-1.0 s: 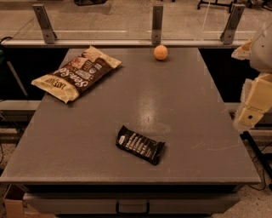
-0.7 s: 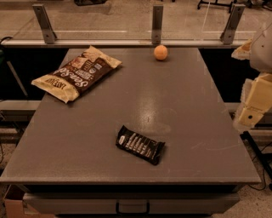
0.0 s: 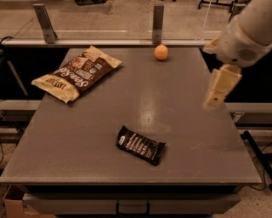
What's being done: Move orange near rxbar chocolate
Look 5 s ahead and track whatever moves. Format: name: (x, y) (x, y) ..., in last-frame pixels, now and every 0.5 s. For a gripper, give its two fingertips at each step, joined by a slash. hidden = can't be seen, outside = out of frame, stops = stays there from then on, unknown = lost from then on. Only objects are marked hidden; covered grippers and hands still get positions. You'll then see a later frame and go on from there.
robot gripper with yellow fingers: (207, 107)/(204, 49) (177, 90)/(178, 42) (155, 78)/(160, 38) (151, 68)/(163, 35) (151, 61)/(166, 35) (150, 61)/(165, 36) (148, 61)/(165, 38) (148, 59)/(164, 40) (150, 57)/(164, 42) (154, 55)/(161, 46) (157, 54)/(161, 47)

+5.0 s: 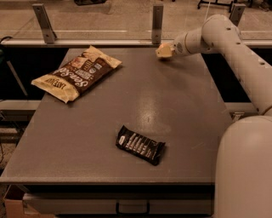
orange: (165, 51) (158, 40) (156, 36) (153, 49) (155, 72) (155, 96) (153, 108) (152, 114) (153, 118) (152, 121) (153, 123)
robot gripper with yellow fingers: (157, 54)/(161, 47) (150, 43)/(153, 36) (147, 39)/(150, 32) (146, 54)/(148, 46) (149, 80)/(150, 68) (150, 106)/(150, 92) (149, 119)/(147, 103) (149, 126)/(145, 108) (150, 130)/(145, 112) (152, 136)/(143, 113) (160, 146)/(143, 106)

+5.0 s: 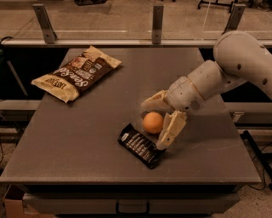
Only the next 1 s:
robot gripper with yellow fingers: (160, 146)/(143, 106) (171, 131)/(158, 78) (185, 91)/(186, 34)

